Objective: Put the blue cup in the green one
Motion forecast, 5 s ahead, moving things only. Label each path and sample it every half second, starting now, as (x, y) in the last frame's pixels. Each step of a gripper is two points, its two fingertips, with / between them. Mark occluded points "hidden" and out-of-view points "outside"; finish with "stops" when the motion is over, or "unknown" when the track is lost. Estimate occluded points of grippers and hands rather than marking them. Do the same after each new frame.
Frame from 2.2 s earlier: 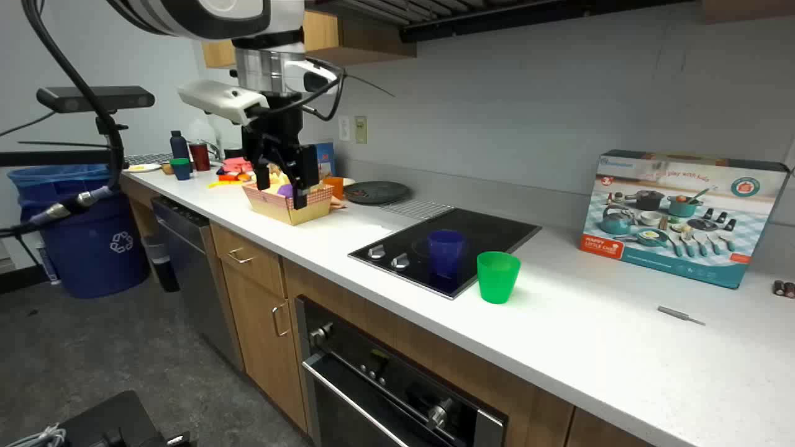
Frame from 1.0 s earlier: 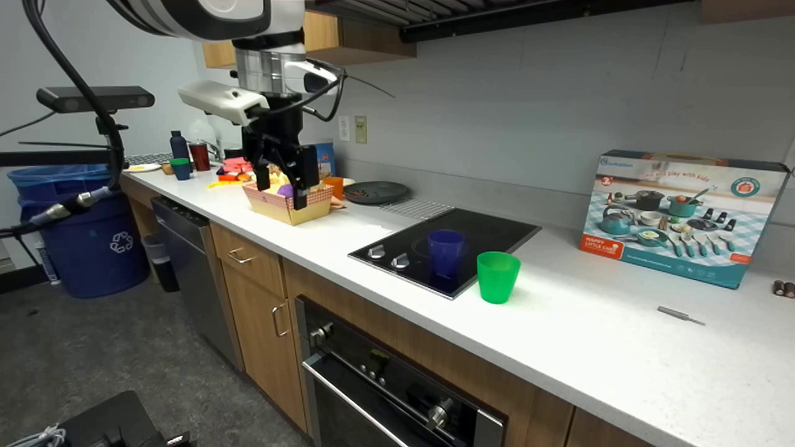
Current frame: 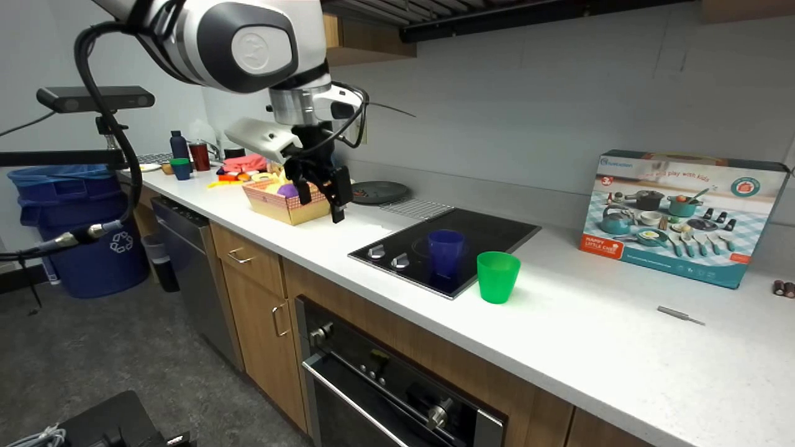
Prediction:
gripper: (338, 220)/(307, 204) (341, 220)/(311, 204) (340, 224)/(310, 208) (353, 247)/(326, 229) (388, 257)/(364, 236) (429, 249)/(407, 229) (450, 250)/(434, 228) (451, 258)/(441, 235) (456, 251)/(448, 228) (458, 258)/(451, 234) (465, 276)/(456, 252)

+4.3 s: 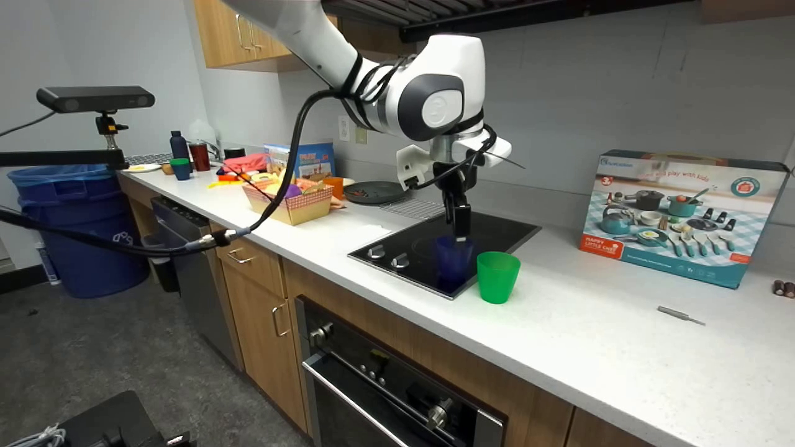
blue plastic cup: (453, 257) (453, 257) (452, 257) (450, 257) (441, 256) (441, 246) (455, 228) (483, 224) (503, 239) (503, 242) (502, 246)
gripper: (460, 248)/(452, 225) (461, 273)/(453, 250) (458, 284)/(450, 262) (455, 275)/(451, 267) (448, 269)/(447, 268) (452, 255)/(451, 254) (463, 235)/(462, 234) (492, 234)/(491, 233) (518, 256)/(518, 254) (505, 255)/(504, 253) (497, 265)/(496, 263)

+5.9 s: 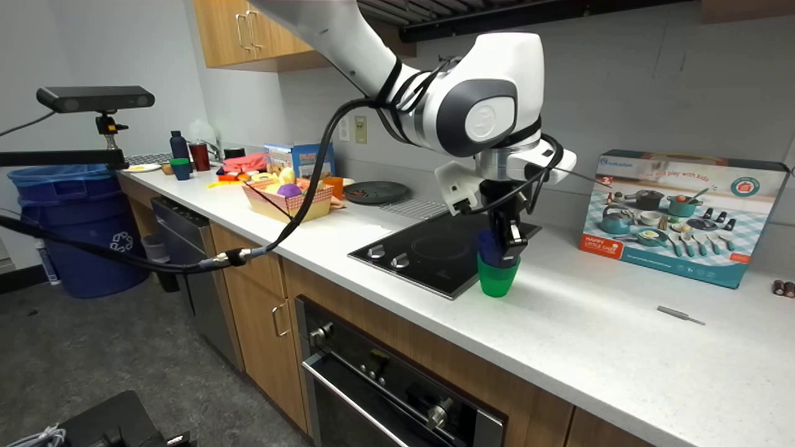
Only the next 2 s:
gripper: (506, 269)/(505, 267) (509, 264)/(499, 246) (493, 257)/(474, 233) (468, 240)/(447, 219) (438, 242)/(415, 224)

